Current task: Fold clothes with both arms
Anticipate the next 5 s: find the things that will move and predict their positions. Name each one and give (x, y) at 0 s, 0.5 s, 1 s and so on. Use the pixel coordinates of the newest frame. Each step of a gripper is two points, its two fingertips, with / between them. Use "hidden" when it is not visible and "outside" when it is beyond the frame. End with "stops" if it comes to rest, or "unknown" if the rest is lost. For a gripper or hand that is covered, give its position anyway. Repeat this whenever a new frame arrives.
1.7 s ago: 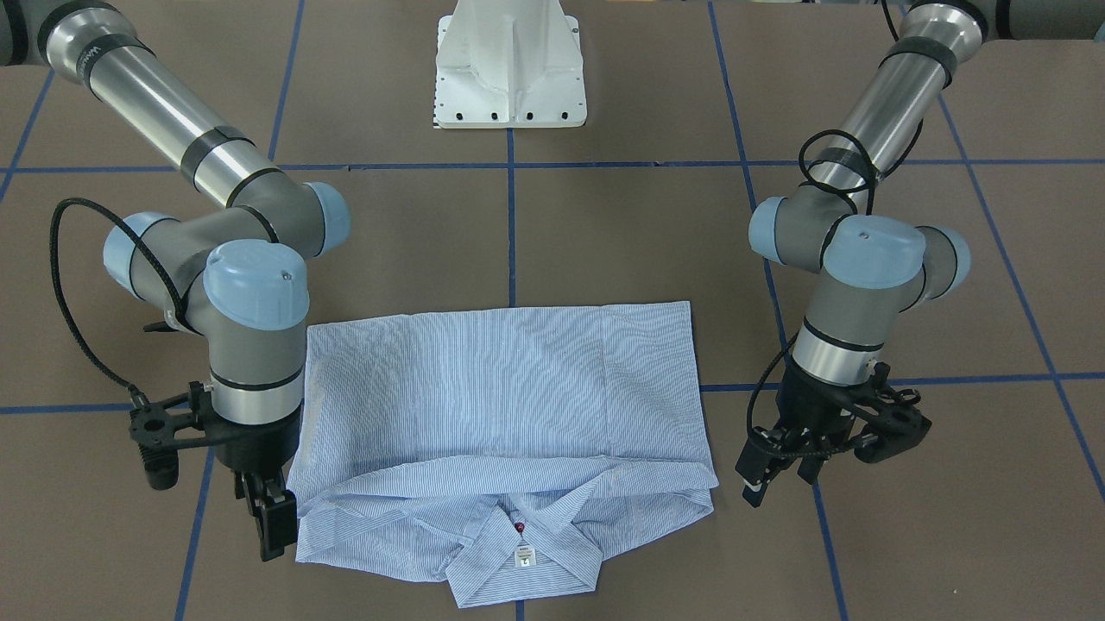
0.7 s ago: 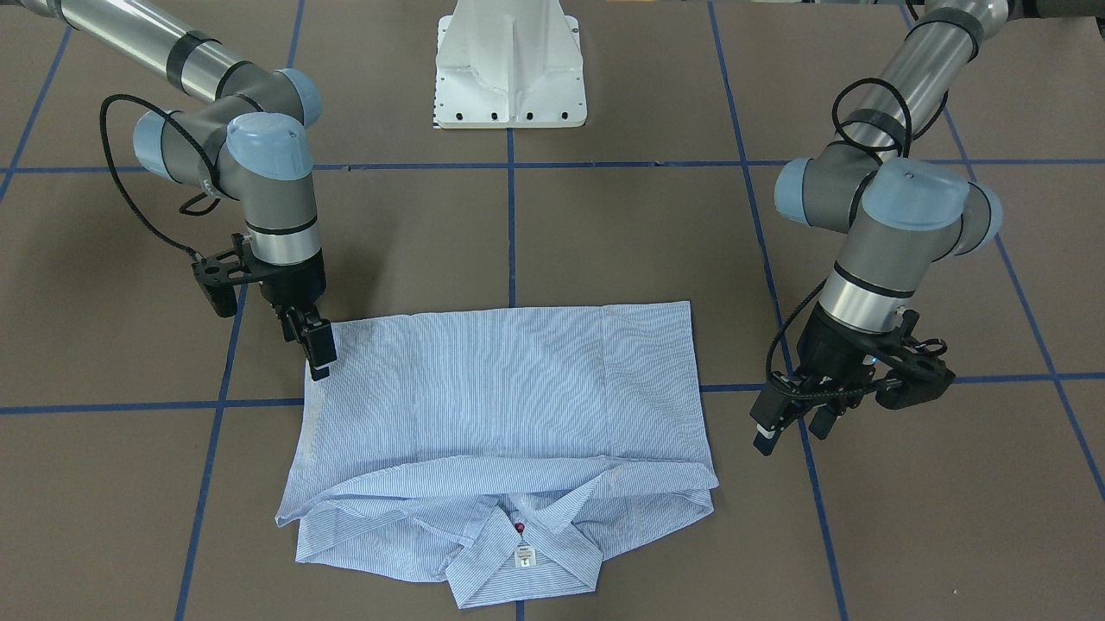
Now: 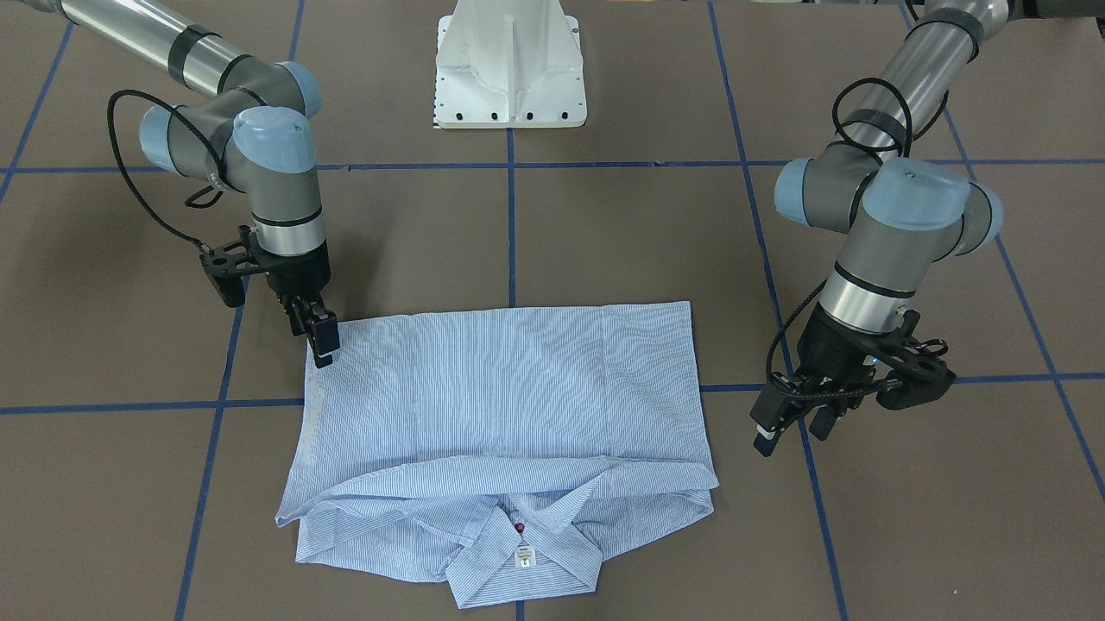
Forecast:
light blue striped shirt: (504, 440) (503, 439) (495, 431) (473, 402) (452, 347) (432, 291) (420, 257) (420, 257) (420, 257) (440, 277) (476, 312)
robot's left gripper: (814, 437)/(763, 450) (816, 437)/(765, 450) (816, 436)/(764, 449) (811, 431)/(759, 443) (773, 380)/(719, 380) (678, 253)/(632, 242) (645, 218)/(604, 215) (640, 252)/(601, 254) (636, 268)/(602, 270) (624, 275)/(598, 278) (623, 293)/(622, 293)
robot's right gripper: (322, 361)/(302, 333) (317, 338)/(316, 336) (309, 323)/(309, 323) (315, 246)/(315, 245) (351, 104)/(350, 103) (377, 51)/(356, 31) (368, 135)/(330, 103) (316, 232)/(272, 199) (279, 294)/(236, 259) (269, 308)/(226, 272) (266, 309)/(223, 273)

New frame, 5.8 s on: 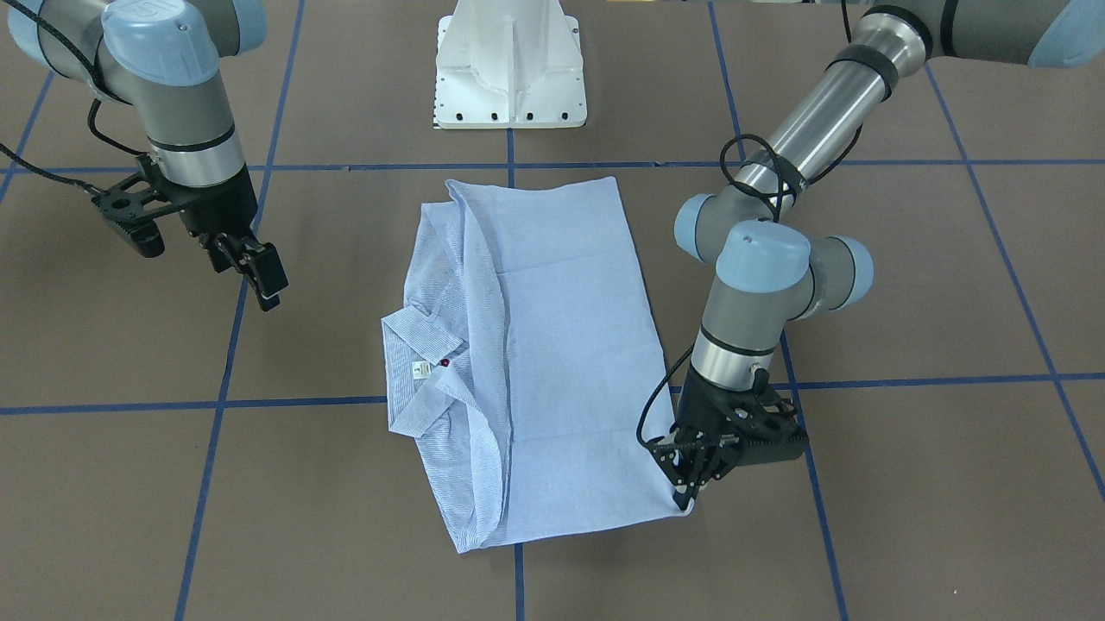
light blue striped shirt: (532, 366) (546, 383) (547, 385) (547, 385) (546, 385) (543, 385) stops
robot's left gripper: (683, 499)/(682, 499) (727, 531)/(691, 534) (817, 418)/(756, 411) (853, 360)/(794, 351) (862, 343)/(804, 334) (861, 342)/(804, 333) (860, 341)/(803, 332) (858, 341)/(801, 333) (858, 341)/(800, 332) (861, 335)/(805, 326) (865, 326)/(808, 316)
robot's right gripper: (270, 307)/(227, 272) (308, 302)/(263, 270) (429, 265)/(373, 248) (477, 240)/(415, 237) (509, 252)/(451, 251) (484, 266)/(428, 268) (408, 283)/(348, 288) (390, 282)/(327, 287) (443, 299)/(380, 307) (459, 317)/(400, 329) (459, 324)/(402, 337)

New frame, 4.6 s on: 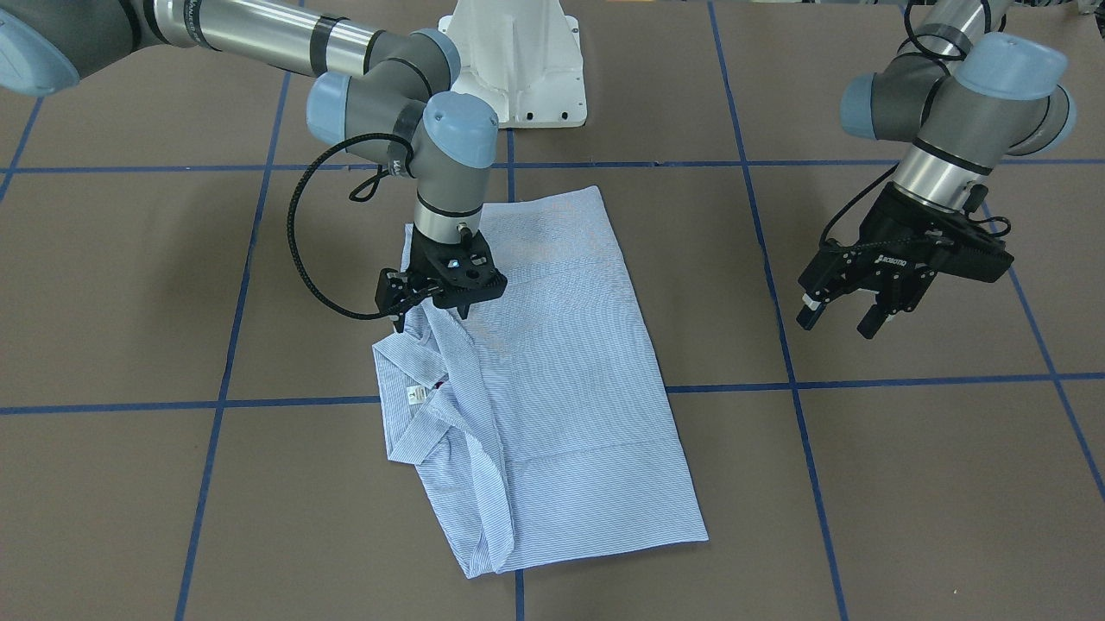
robot's left gripper: (862, 332)/(806, 322) (865, 325)/(809, 315) (864, 317)/(808, 306) (864, 307)/(808, 294) (863, 296)/(808, 282) (874, 280)/(819, 266) (877, 277)/(822, 263) (880, 268)/(826, 254) (879, 258)/(825, 243) (872, 233)/(814, 218) (862, 233)/(803, 216)
robot's right gripper: (462, 320)/(404, 333) (453, 329)/(396, 343) (381, 355)/(320, 373) (340, 357)/(274, 376) (413, 379)/(344, 396) (460, 418)/(393, 434) (466, 427)/(400, 442) (467, 432)/(401, 447) (375, 464)/(304, 484) (318, 470)/(240, 493) (323, 404)/(249, 404)

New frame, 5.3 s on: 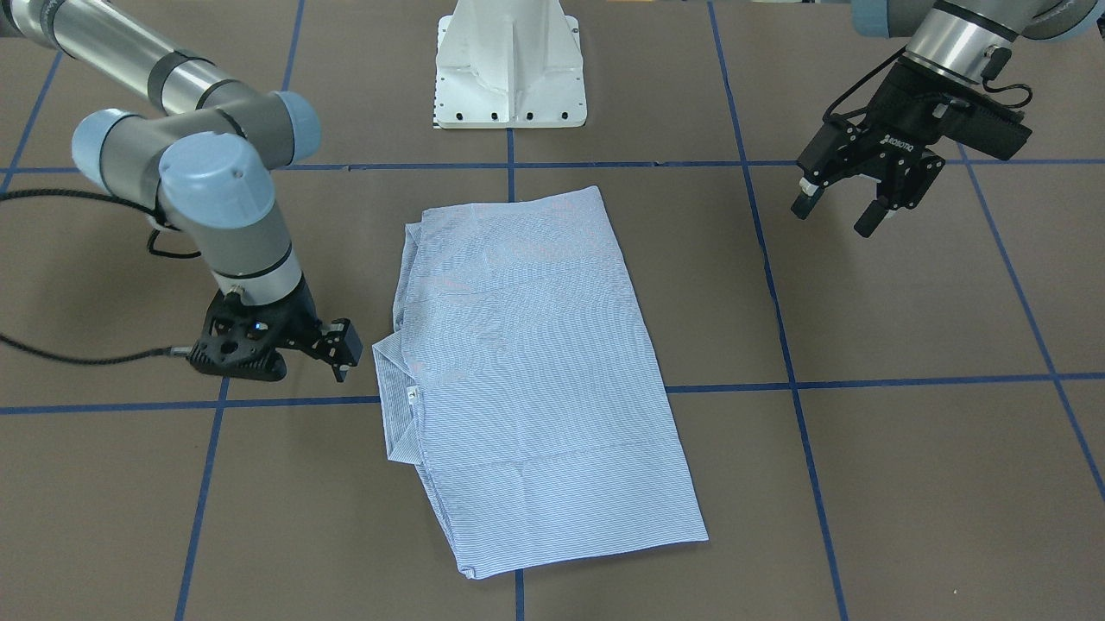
robot's left gripper: (851, 230)/(793, 211) (841, 225)/(784, 204) (845, 226)/(788, 206) (845, 226)/(788, 207) (845, 225)/(788, 205) (846, 226)/(788, 206) (845, 225)/(788, 205) (845, 224)/(788, 204) (847, 224)/(790, 203) (847, 221)/(790, 201) (798, 209)/(748, 192)
robot's right gripper: (369, 347)/(307, 332) (425, 288)/(381, 266) (425, 269)/(388, 244) (422, 239)/(388, 214) (428, 233)/(397, 209) (425, 239)/(394, 217) (435, 242)/(404, 220) (435, 242)/(404, 221) (426, 241)/(409, 230) (419, 236)/(419, 235) (417, 216)/(416, 215)

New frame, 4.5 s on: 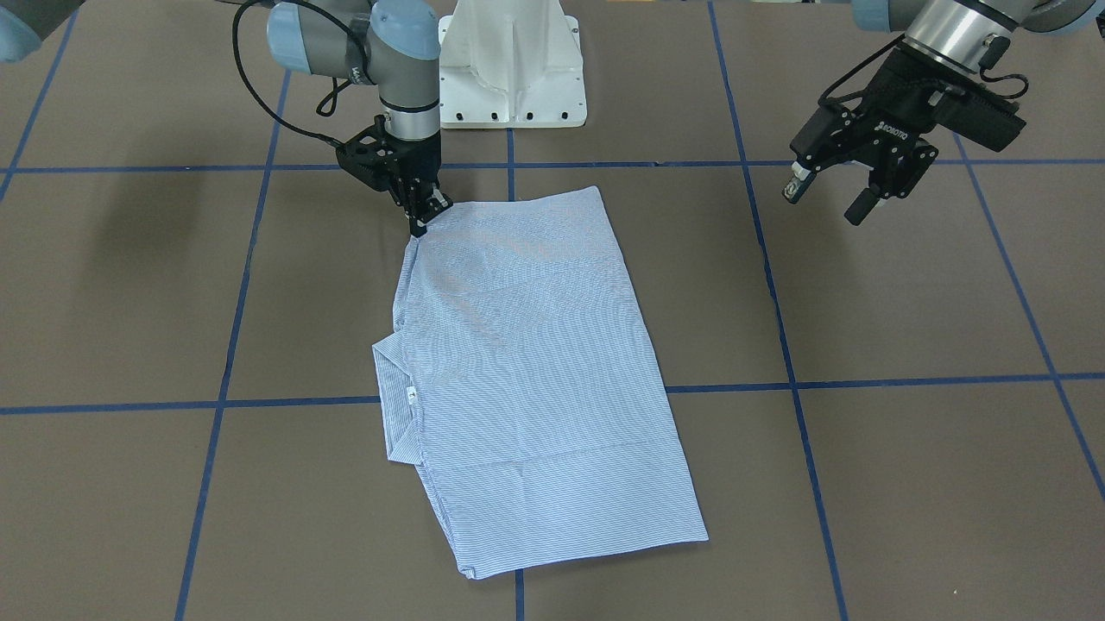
light blue striped shirt: (537, 383) (530, 375) (521, 359) (512, 343) (508, 335) (505, 328) (502, 321) stops
robot's left gripper: (847, 221)/(790, 201) (799, 209)/(748, 192) (661, 170)/(621, 166) (618, 143)/(580, 148) (610, 152)/(573, 158) (603, 155)/(572, 161) (597, 157)/(576, 161) (595, 159)/(579, 163) (582, 154)/(582, 154) (577, 129)/(577, 129) (607, 170)/(607, 170)
robot's right gripper: (419, 236)/(419, 235) (417, 216)/(416, 215) (422, 186)/(421, 185) (417, 180)/(416, 180) (415, 169)/(415, 168) (416, 163)/(415, 162) (417, 160)/(416, 159) (417, 159)/(416, 159) (417, 158)/(417, 158) (401, 147)/(400, 147) (386, 180)/(386, 179)

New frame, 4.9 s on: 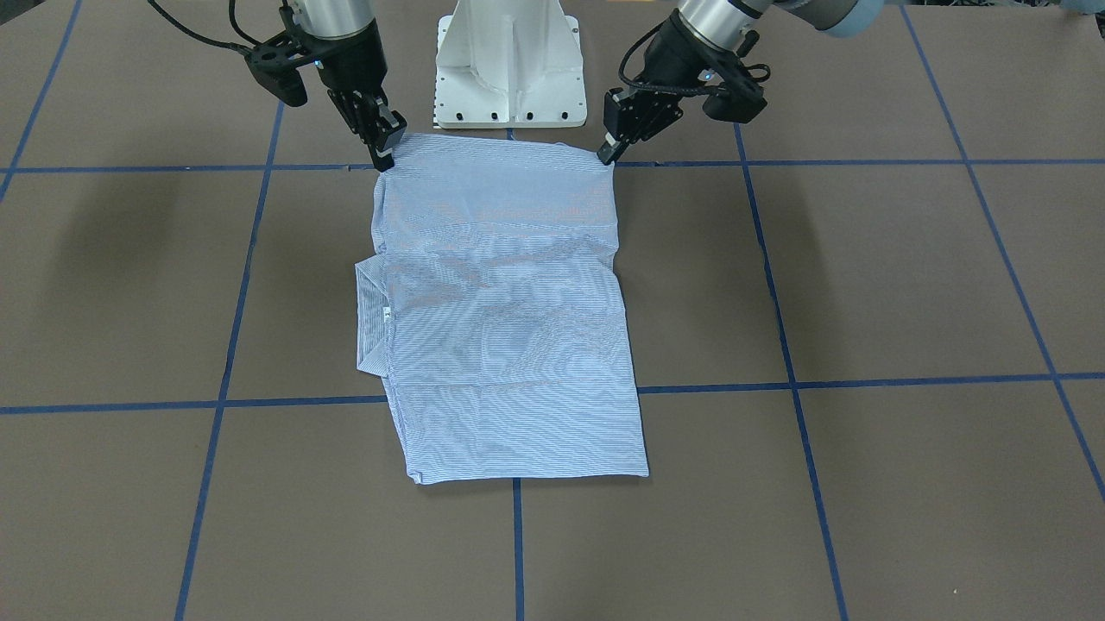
light blue striped shirt: (501, 314) (505, 337) (509, 359) (513, 380) (516, 391) (508, 408) stops
robot's left gripper: (603, 161)/(603, 161) (616, 229)/(616, 229) (617, 312)/(617, 312) (615, 376)/(615, 377) (622, 425)/(622, 425) (648, 457)/(634, 461) (695, 455)/(642, 466) (778, 397)/(716, 384) (950, 344)/(874, 316) (1101, 251)/(1021, 223) outside/(1081, 182)
robot's right gripper: (387, 170)/(386, 170) (387, 238)/(387, 237) (397, 321)/(397, 321) (405, 393)/(405, 392) (403, 431)/(402, 430) (422, 470)/(404, 458) (402, 509)/(342, 470) (233, 506)/(166, 476) outside outside outside

